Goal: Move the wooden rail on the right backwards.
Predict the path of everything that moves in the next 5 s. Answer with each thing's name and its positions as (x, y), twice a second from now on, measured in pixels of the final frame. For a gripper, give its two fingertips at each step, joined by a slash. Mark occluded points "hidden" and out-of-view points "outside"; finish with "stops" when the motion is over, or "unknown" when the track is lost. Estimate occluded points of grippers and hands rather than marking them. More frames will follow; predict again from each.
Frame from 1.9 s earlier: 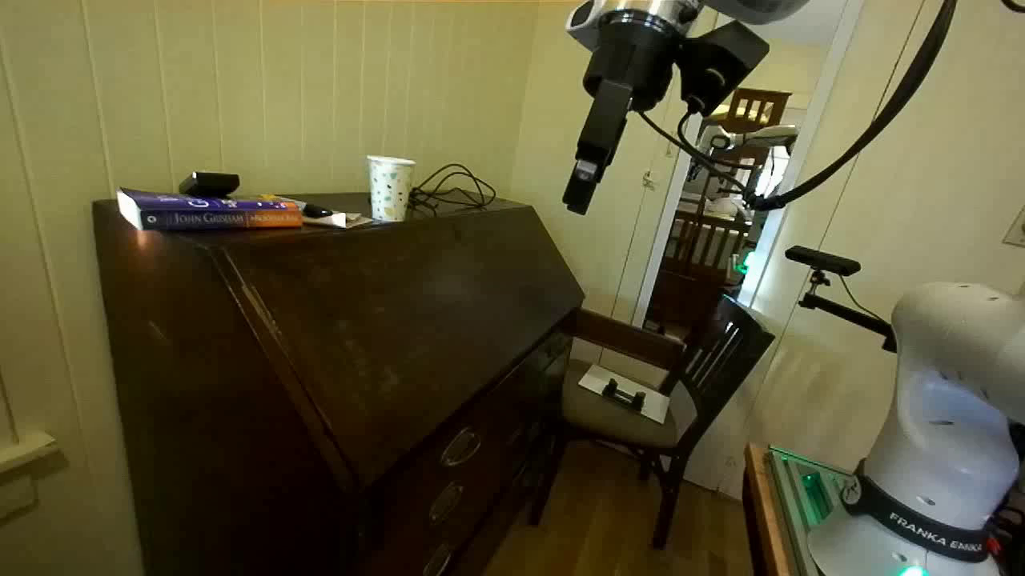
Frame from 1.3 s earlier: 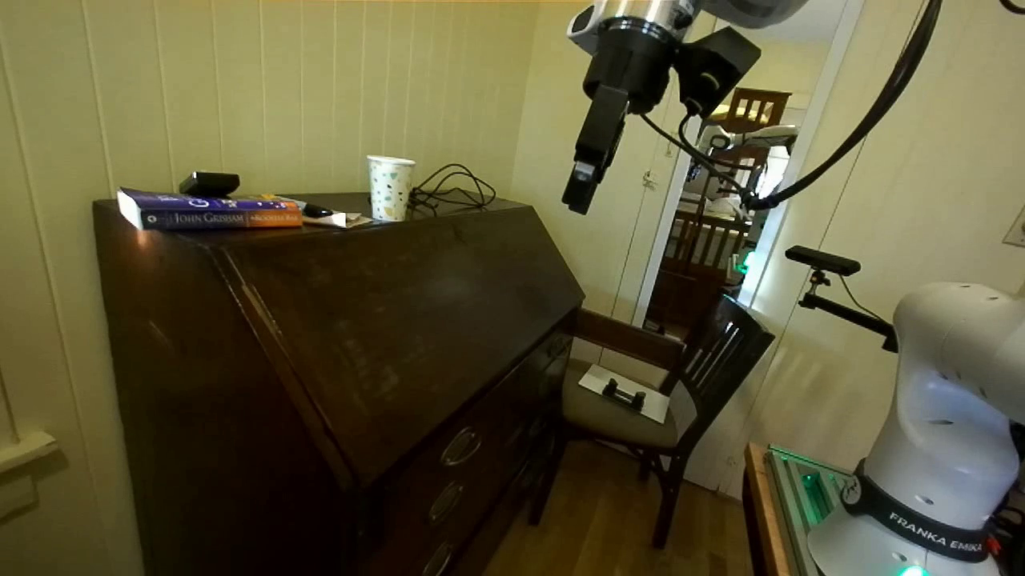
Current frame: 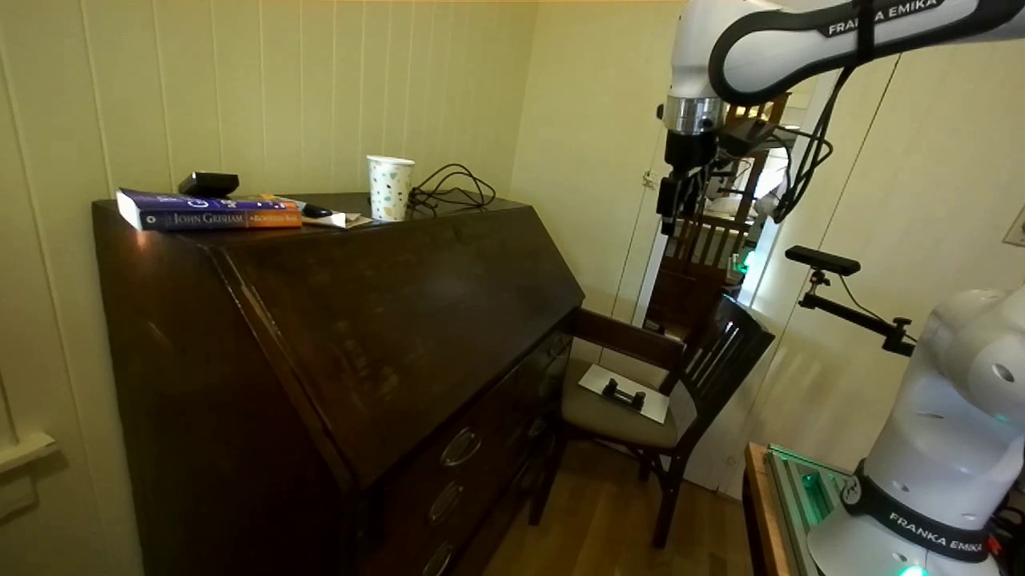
gripper: (688, 215)/(668, 232) (689, 217)/(668, 234) (722, 255)/(698, 260) (731, 260)/(714, 265) (729, 257)/(713, 263) (722, 256)/(706, 263) (706, 263)/(694, 269) (694, 277)/(685, 285) (691, 279)/(683, 286) (683, 278)/(675, 287) (673, 299)/(670, 308)

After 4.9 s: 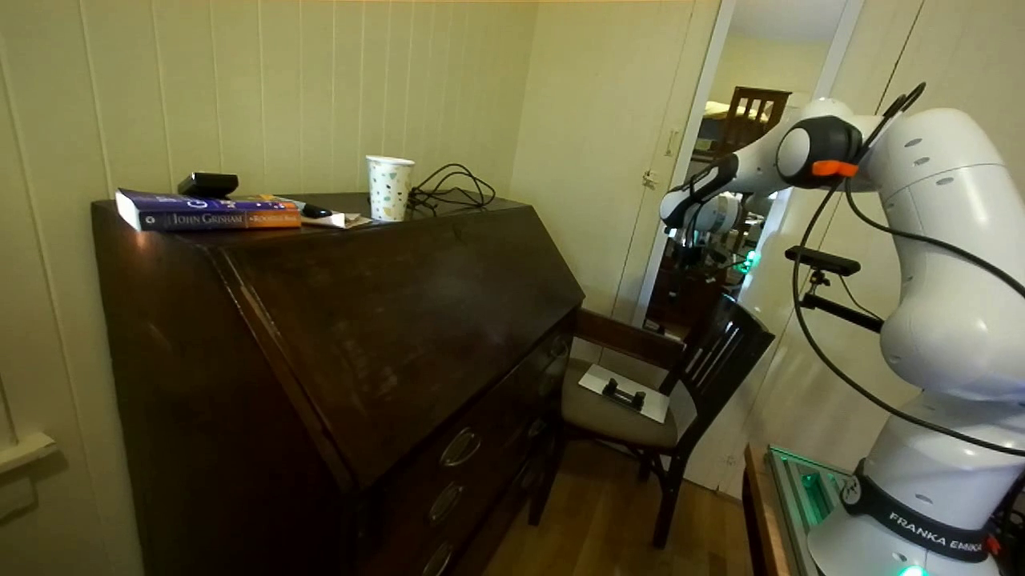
gripper: (676, 293)/(672, 302) (668, 312)/(664, 322) (668, 330)/(665, 341) (666, 341)/(664, 349) (665, 345)/(664, 348) (664, 343)/(663, 345) (664, 337)/(663, 339) (664, 337)/(663, 339) (657, 326)/(655, 330) (663, 294)/(654, 301) (659, 297)/(648, 306)

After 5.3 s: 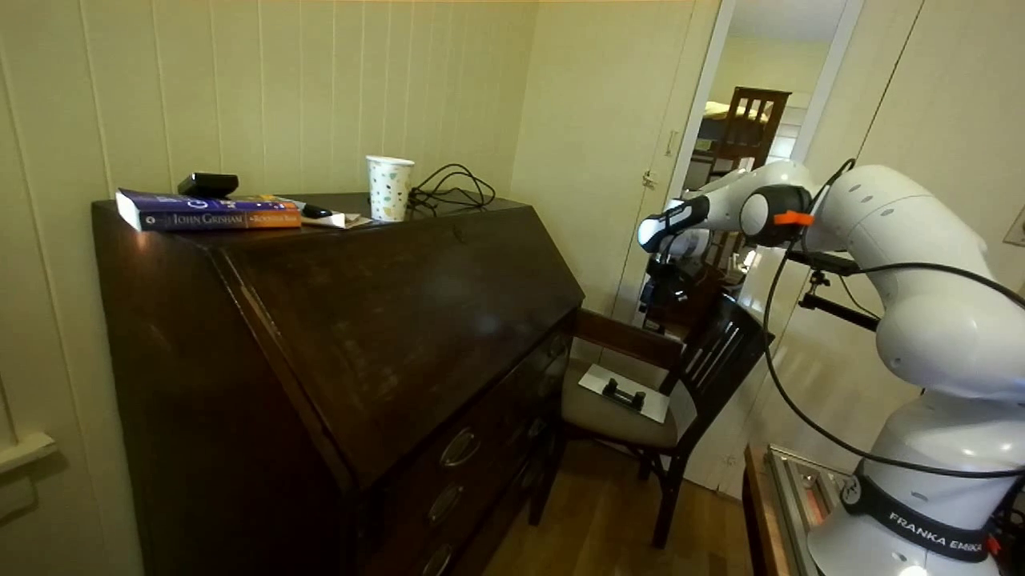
gripper: (653, 300)/(645, 310) (649, 301)/(641, 312) (647, 324)/(640, 333) (677, 339)/(667, 350) (678, 340)/(669, 351) (674, 339)/(667, 350) stops

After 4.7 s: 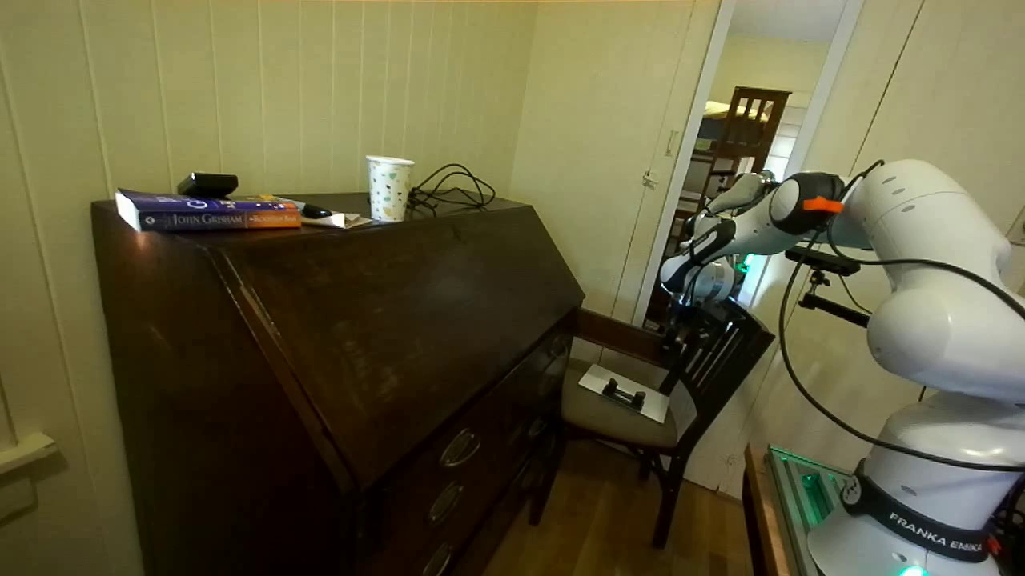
gripper: (670, 342)/(665, 353) (671, 346)/(666, 358) (671, 343)/(667, 355) (670, 348)/(669, 355) (670, 350)/(669, 353) (667, 349)/(667, 352) (660, 345)/(659, 349) (640, 332)/(637, 339) (648, 324)/(640, 336) (679, 330)/(670, 342) (687, 338)/(682, 346)

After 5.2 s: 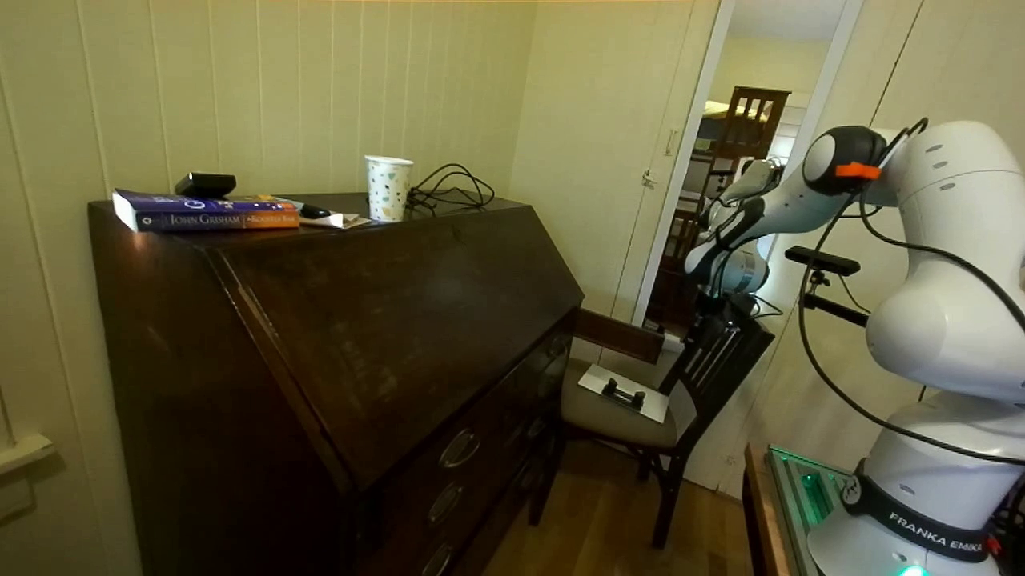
dark wooden rail: (609, 334) (609, 334) (609, 334) (609, 334) (609, 334) (607, 334) (599, 331) (576, 323) (567, 319) (572, 322) (583, 325)
gripper: (694, 341)/(690, 346) (692, 345)/(692, 345) (684, 346)/(684, 346) (673, 342)/(673, 342) (677, 345)/(676, 345) (669, 347)/(669, 347) (657, 346)/(657, 346) (624, 333)/(624, 333) (582, 318)/(582, 318) (604, 325)/(604, 325) (645, 330)/(645, 330)

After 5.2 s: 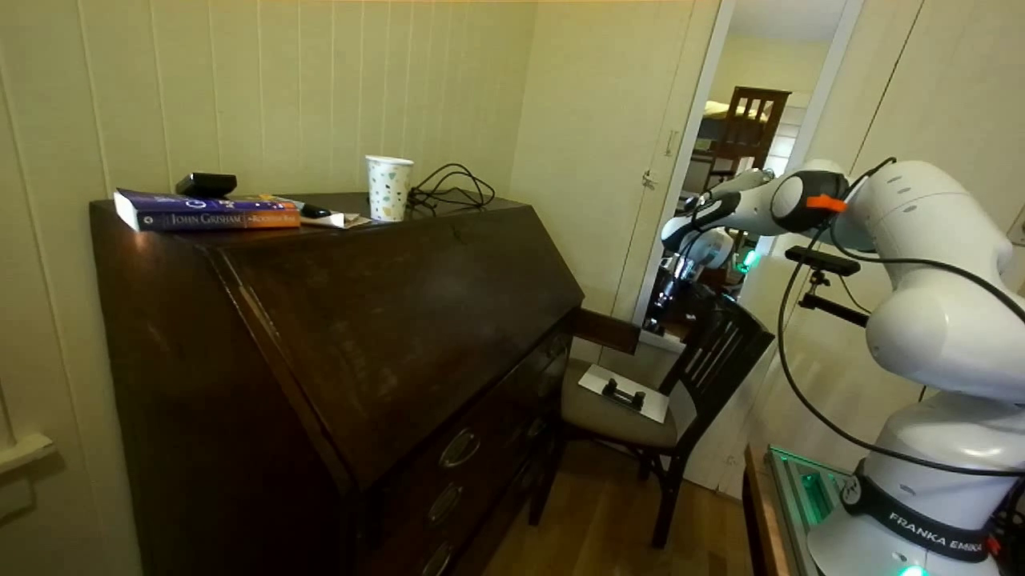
dark wooden rail: (589, 326) (589, 326) (589, 326) (589, 326) (589, 326) (581, 324) (568, 320) (553, 315) (540, 310) stops
gripper: (653, 330)/(653, 330) (662, 332)/(662, 332) (663, 343)/(663, 343) (659, 344)/(659, 344) (645, 338)/(645, 338) (638, 337)/(638, 337) (619, 330)/(619, 330) (601, 322)/(601, 322) (584, 317)/(584, 317) (604, 320)/(604, 320) (665, 310)/(665, 310)

